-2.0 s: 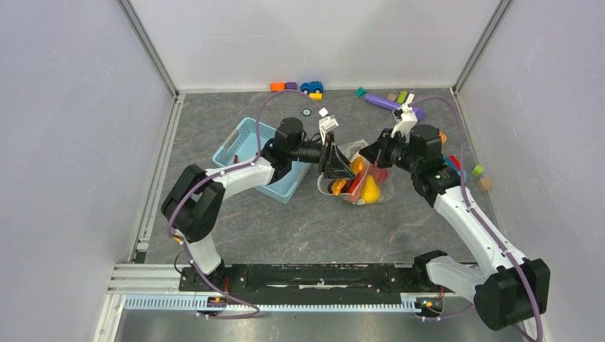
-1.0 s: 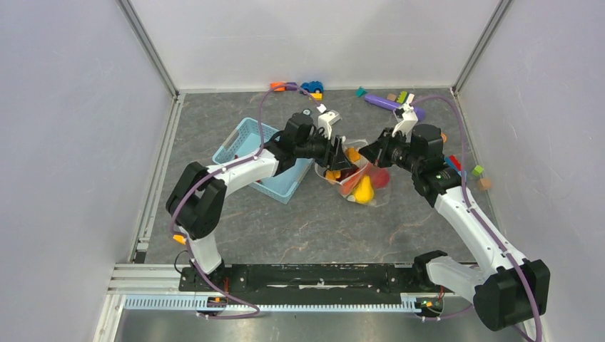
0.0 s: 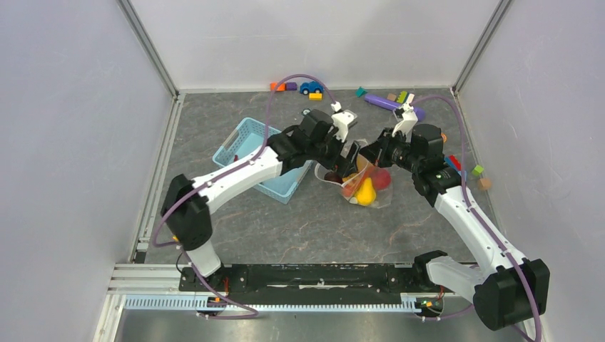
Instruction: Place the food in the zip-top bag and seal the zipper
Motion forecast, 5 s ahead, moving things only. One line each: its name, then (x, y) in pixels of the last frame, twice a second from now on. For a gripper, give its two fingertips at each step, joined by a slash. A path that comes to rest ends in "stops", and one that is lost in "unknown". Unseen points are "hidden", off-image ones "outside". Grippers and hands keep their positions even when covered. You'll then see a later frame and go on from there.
red chili pepper: (246, 172) (246, 172) (246, 172) (246, 172) (246, 172) (246, 172) (250, 172) (252, 173) (257, 173) (255, 162) (283, 150)
robot's left gripper: (337, 156)/(357, 170) (301, 141)/(327, 149) (242, 152)/(266, 143) (230, 159)/(252, 150) (231, 162)/(252, 153) (234, 165)/(254, 156) (243, 167)/(261, 158) (246, 168)/(258, 162) (250, 167)/(253, 165) (246, 157)/(250, 155) (267, 130)/(271, 129)

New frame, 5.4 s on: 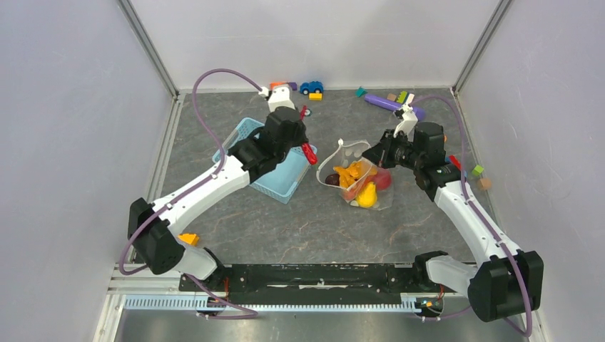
red chili pepper: (305, 142) (326, 148) (341, 153) (347, 161) (350, 171) (354, 180) (355, 180) (351, 175) (347, 172) stops
yellow pear: (367, 196) (367, 196) (367, 196) (368, 195) (377, 191) (380, 189) (377, 185) (364, 193) (359, 197) stops
red apple: (382, 180) (382, 180) (382, 179) (382, 178) (383, 173) (380, 171) hidden (370, 179) stops
orange carrot: (358, 187) (358, 187) (358, 187) (359, 186) (367, 183) (370, 183) (368, 183) (357, 187) stops
dark purple plum: (332, 180) (332, 180) (332, 180) hidden (343, 191) (345, 196) (345, 197) hidden hidden (328, 185) (328, 188)
robot's left gripper: (299, 127)/(303, 127) (327, 134)/(331, 133) (336, 143)/(340, 143) (342, 152)/(346, 151) (344, 158)/(348, 158) (350, 171)/(355, 171) (352, 165)/(356, 165) (339, 162)/(354, 161) (335, 159)/(363, 163) (306, 157)/(334, 160) (310, 169)/(331, 170)

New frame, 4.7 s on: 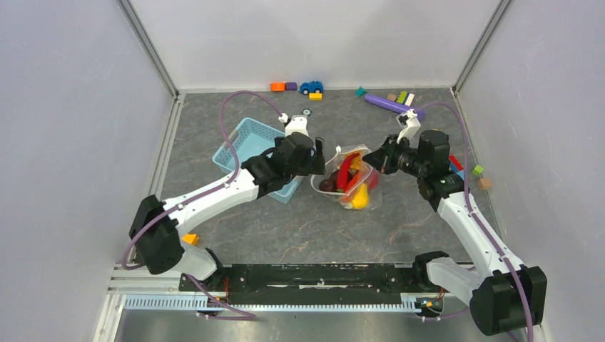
clear zip-top bag: (351, 178) (353, 179) (354, 177) (360, 170) (357, 173) (354, 177) (350, 181) (344, 193) (342, 200) stops
red chili pepper: (345, 170) (344, 177) (347, 172) (351, 176) (355, 175) (359, 175) (362, 178) (357, 202) (353, 216) (351, 220) (348, 217)
orange fried food piece: (354, 164) (354, 167) (354, 165) (353, 163) (354, 163) (355, 164) (357, 167) (363, 189) (366, 202) stops
yellow pear: (360, 197) (361, 198) (363, 197) (376, 193) hidden hidden hidden hidden hidden hidden hidden
red apple: (370, 180) (371, 180) (372, 178) hidden hidden hidden hidden (354, 217) (354, 219) stops
orange carrot: (353, 185) (353, 186) (356, 185) (366, 178) (363, 183) (359, 189) (354, 196) (346, 209) (340, 217) stops
dark purple plum: (327, 185) (329, 190) (333, 188) (356, 173) (352, 178) (348, 183) (342, 189) (327, 198) (318, 202) stops
robot's left gripper: (299, 160)/(324, 161) (319, 172)/(339, 174) (338, 173)/(348, 177) (345, 169)/(345, 169) (347, 164)/(347, 164) (361, 169)/(361, 169) (354, 163)/(354, 163) (345, 178)/(345, 178) (342, 184)/(342, 184) stops
robot's right gripper: (363, 157)/(363, 157) (366, 160)/(366, 160) (368, 154)/(368, 154) (367, 138)/(367, 138) (362, 163)/(362, 163) (354, 185)/(366, 171) (365, 171)/(385, 149) (371, 164)/(394, 146) (361, 189)/(376, 164) (350, 196)/(355, 174) (351, 191)/(352, 188)

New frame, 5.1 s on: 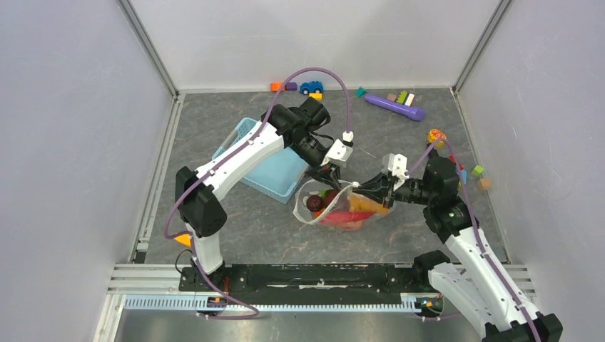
clear zip-top bag: (344, 203) (344, 201) (345, 200) (345, 200) (344, 200) (344, 200) (344, 200) (345, 199) (347, 199) (349, 198) (354, 195)
red chili pepper: (348, 216) (348, 216) (346, 213) (346, 213) (346, 213) (346, 213) (346, 213) (348, 210) (349, 209) (351, 208) (356, 204)
dark purple plum: (314, 203) (316, 199) (317, 197) (317, 196) (317, 196) (317, 196) (317, 196) (318, 195) (319, 194) (321, 193) (326, 190)
robot's left gripper: (341, 188)/(340, 190) (350, 172)/(339, 197) (350, 151)/(349, 179) (360, 154)/(358, 182) (360, 170)/(359, 184) (361, 173)/(360, 185) (362, 179)/(361, 183) (361, 180)/(361, 183) (365, 179)/(365, 179) (363, 176)/(363, 176) (360, 175)/(360, 175)
robot's right gripper: (352, 189)/(352, 189) (353, 186)/(353, 186) (357, 181)/(357, 181) (355, 184)/(355, 184) (355, 183)/(355, 183) (355, 183)/(355, 183) (355, 183)/(355, 183) (357, 180)/(357, 180) (357, 180)/(357, 180) (360, 177)/(360, 177) (364, 174)/(364, 174)

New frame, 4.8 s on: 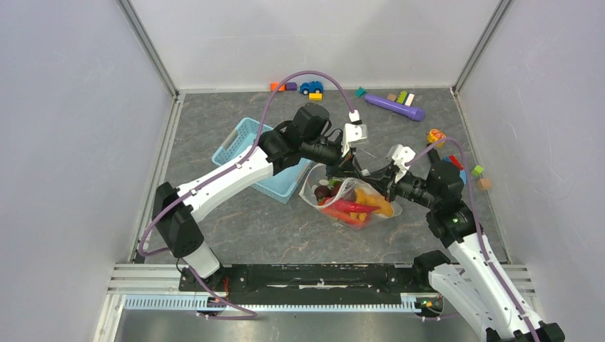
clear zip-top bag: (350, 197) (356, 194) (356, 192) (356, 191) (357, 189) stops
red chili pepper: (352, 207) (357, 202) (357, 200) (357, 198) (358, 197) (359, 196) stops
orange fried food piece: (373, 202) (378, 199) (378, 197) (378, 195) (377, 192) stops
red apple: (354, 218) (360, 213) (361, 211) stops
orange carrot: (340, 214) (347, 211) (348, 210) (349, 209) (351, 209) (352, 208) (351, 207) stops
dark purple plum: (322, 193) (327, 188) (327, 187) (326, 189) (329, 192) (337, 193) (339, 192) (340, 192) stops
robot's left gripper: (362, 175)/(362, 175) (357, 175)/(357, 175) (354, 174)/(354, 174) (350, 175)/(350, 175) (345, 181)/(345, 181) (342, 182)/(342, 182) (339, 183)/(339, 183) (337, 183)/(337, 183) (335, 184)/(335, 184) (332, 183)/(332, 183) (330, 182)/(330, 182)
robot's right gripper: (362, 175)/(362, 175) (365, 173)/(365, 173) (368, 169)/(368, 169) (370, 166)/(370, 166) (374, 163)/(374, 163) (378, 159)/(378, 159) (378, 158)/(378, 158) (378, 158)/(378, 158) (377, 158)/(377, 158) (377, 157)/(377, 157) (381, 156)/(381, 156)

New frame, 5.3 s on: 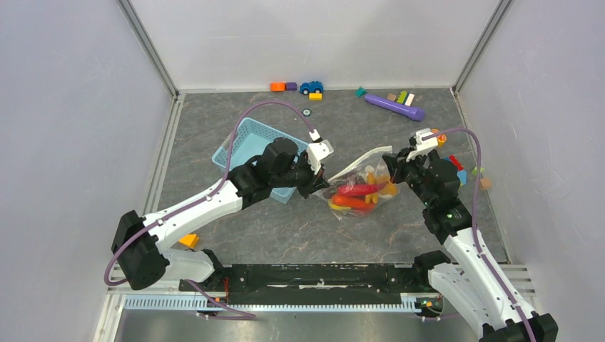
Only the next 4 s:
clear zip-top bag: (360, 183) (362, 182) (365, 182) (364, 182) (365, 182) (368, 180) (371, 179) (375, 179) (378, 175)
red chili pepper: (360, 190) (364, 189) (367, 188) (367, 187) (367, 184) (369, 177) (371, 170) (378, 164) (384, 160)
orange fried food piece: (378, 187) (382, 185) (385, 185) (384, 185) (384, 187) (385, 192) (387, 194) (391, 192) (396, 185)
yellow pear: (340, 204) (343, 202) (346, 201) (345, 201) (345, 198) (347, 193) (348, 188) (351, 185) (355, 181)
red apple: (362, 206) (365, 205) (368, 205) (368, 205) (367, 205) (366, 205) (364, 204) (366, 202) (370, 196)
orange carrot: (352, 203) (355, 201) (359, 200) (359, 200) (358, 197) (357, 189) (358, 183) (364, 180) (369, 173)
dark purple plum: (345, 187) (349, 185) (352, 184) (352, 184) (350, 181) (348, 174) (347, 169) (353, 166) (357, 163)
robot's left gripper: (329, 184)/(329, 184) (327, 186)/(327, 186) (325, 187)/(325, 187) (323, 187)/(323, 187) (319, 182)/(319, 182) (317, 179)/(317, 180) (295, 160)/(316, 178) (248, 138)/(275, 135) (232, 141)/(258, 132)
robot's right gripper: (385, 154)/(385, 154) (390, 153)/(390, 153) (394, 153)/(394, 153) (394, 154)/(394, 154) (395, 155)/(395, 155) (394, 156)/(394, 156) (402, 156)/(402, 156) (413, 158)/(413, 158) (407, 155)/(435, 159)

